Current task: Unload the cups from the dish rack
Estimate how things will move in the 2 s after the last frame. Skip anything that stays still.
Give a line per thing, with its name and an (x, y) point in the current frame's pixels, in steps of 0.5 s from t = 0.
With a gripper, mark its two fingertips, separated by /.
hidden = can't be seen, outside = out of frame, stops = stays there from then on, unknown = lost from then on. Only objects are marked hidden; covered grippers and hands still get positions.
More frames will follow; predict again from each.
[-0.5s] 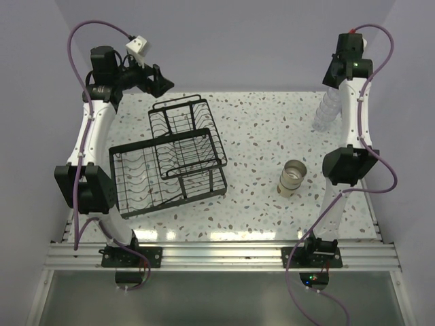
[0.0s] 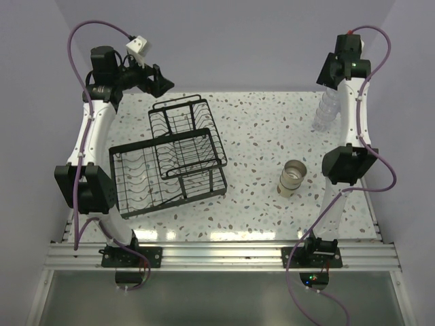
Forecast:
robot's left gripper: (157, 72)/(174, 84) (158, 73)/(174, 85) (153, 73)/(171, 86) (138, 101)/(161, 115) (123, 143)/(150, 155)
robot's right gripper: (324, 84)/(337, 88) (320, 75)/(344, 83) (328, 62)/(358, 66) (321, 123)/(351, 127) (318, 170)/(345, 177)

